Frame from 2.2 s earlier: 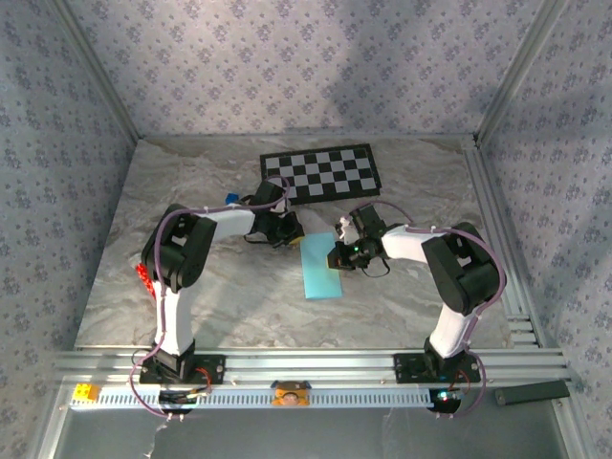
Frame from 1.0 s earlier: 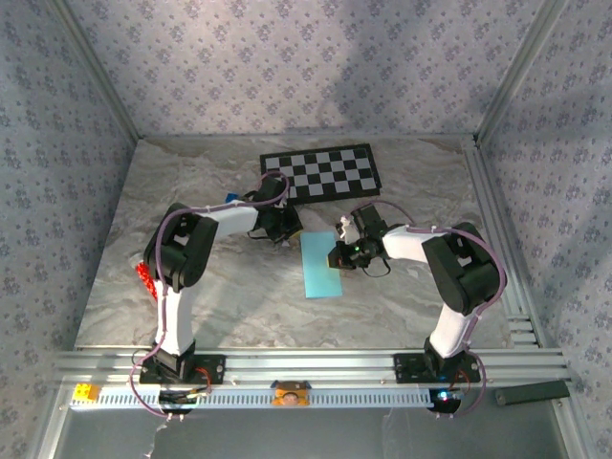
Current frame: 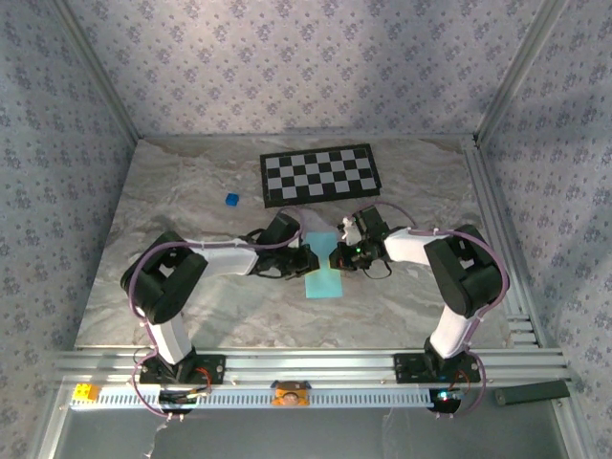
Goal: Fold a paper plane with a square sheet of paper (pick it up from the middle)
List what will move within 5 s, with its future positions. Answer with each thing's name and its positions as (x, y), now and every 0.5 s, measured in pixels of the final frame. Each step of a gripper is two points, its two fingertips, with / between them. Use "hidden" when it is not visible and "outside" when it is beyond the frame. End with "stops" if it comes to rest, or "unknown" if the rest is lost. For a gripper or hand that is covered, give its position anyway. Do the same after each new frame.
robot's left gripper: (316, 268)/(318, 267) (308, 282)/(311, 280) (314, 287)/(318, 286) (304, 303)/(308, 302) (293, 261)/(295, 260) (311, 245)/(312, 244) (310, 247)/(311, 246) (310, 247)/(312, 246) (310, 247)/(312, 246) (311, 247)/(313, 246) (314, 244)/(316, 243)
robot's right gripper: (331, 267)/(331, 267) (331, 267)/(331, 267) (331, 267)/(331, 267) (331, 267)/(331, 267) (329, 264)/(332, 264) (354, 271)/(359, 274) (348, 280)/(354, 283) (338, 286)/(347, 291) (333, 280)/(342, 285) (330, 268)/(337, 274) (331, 268)/(335, 271)

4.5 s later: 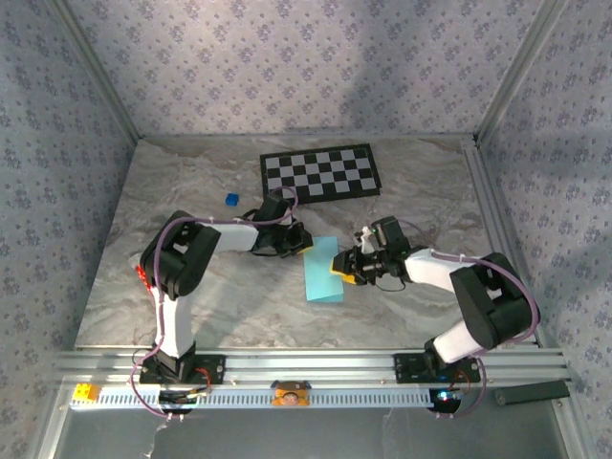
robot's left gripper: (311, 247)/(313, 246) (314, 244)/(316, 243) (313, 243)/(322, 239) (317, 239)/(331, 242) (333, 277)/(347, 291) (329, 280)/(340, 294) (331, 282)/(336, 287) (334, 285)/(334, 285) (328, 279)/(328, 279) (331, 277)/(331, 277) (337, 272)/(337, 272)
robot's right gripper: (330, 270)/(337, 275) (331, 268)/(335, 272) (333, 271)/(333, 271) (333, 266)/(335, 268) (334, 266)/(335, 267) (336, 266)/(336, 267) (336, 266)/(337, 267) (338, 261)/(341, 263) (357, 253)/(360, 257) (351, 268)/(351, 268) (345, 279)/(346, 279)

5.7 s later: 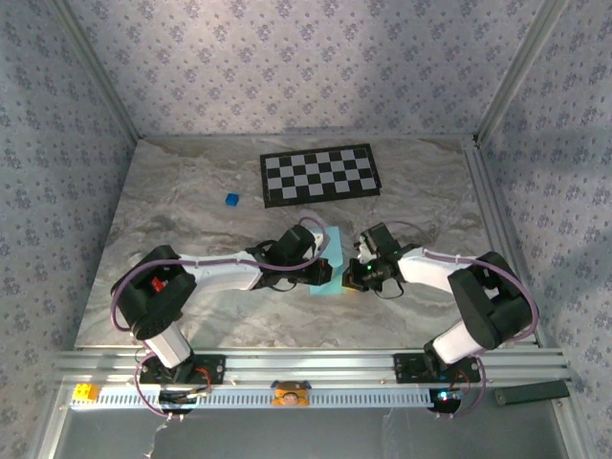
robot's left gripper: (331, 275)/(331, 275) (330, 277)/(330, 277) (329, 275)/(329, 275) (322, 269)/(322, 269) (317, 268)/(317, 268) (315, 268)/(315, 268) stops

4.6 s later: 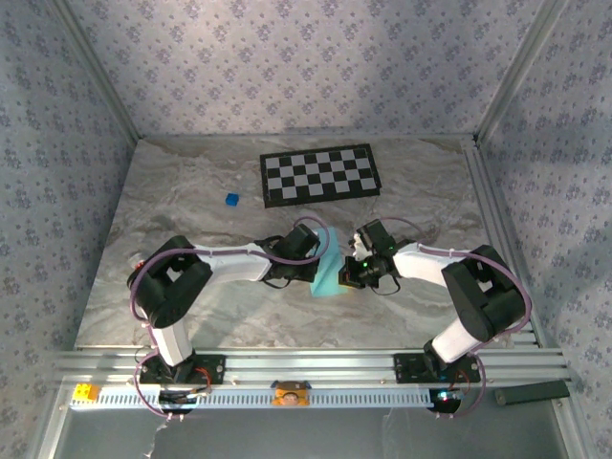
robot's right gripper: (340, 283)/(340, 283) (340, 283)/(340, 283) (339, 283)/(340, 283) (328, 268)/(329, 268) (320, 267)/(320, 267) (321, 270)/(321, 270) (324, 271)/(324, 271) (331, 265)/(331, 265) (334, 257)/(334, 257) (343, 258)/(343, 258) (339, 253)/(340, 254)

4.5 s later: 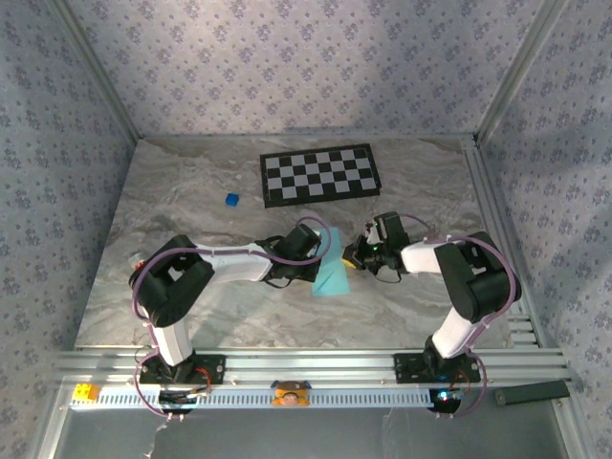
robot's left gripper: (312, 269)/(312, 269) (312, 269)/(312, 269) (312, 269)/(312, 269) (307, 268)/(313, 270) (309, 257)/(314, 257) (332, 278)/(332, 278) (331, 282)/(331, 282) (327, 288)/(327, 288) (323, 292)/(323, 292) (317, 298)/(317, 298) (324, 276)/(324, 276)
robot's right gripper: (343, 258)/(343, 258) (340, 253)/(340, 253) (330, 262)/(330, 262) stops

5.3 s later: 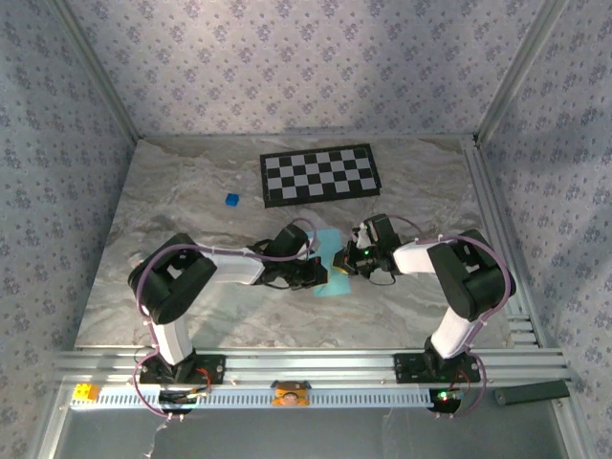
robot's left gripper: (328, 281)/(328, 281) (324, 286)/(324, 286) (324, 287)/(324, 287) (324, 287)/(324, 287) (324, 287)/(324, 287) (323, 287)/(323, 287) (336, 274)/(337, 273) (335, 275)/(336, 274) (331, 279)/(332, 279) (321, 288)/(322, 288) (310, 295)/(311, 295)
robot's right gripper: (333, 265)/(333, 265) (333, 265)/(333, 265) (327, 262)/(327, 262) (333, 267)/(333, 268) (344, 256)/(344, 256) (337, 262)/(337, 263) stops

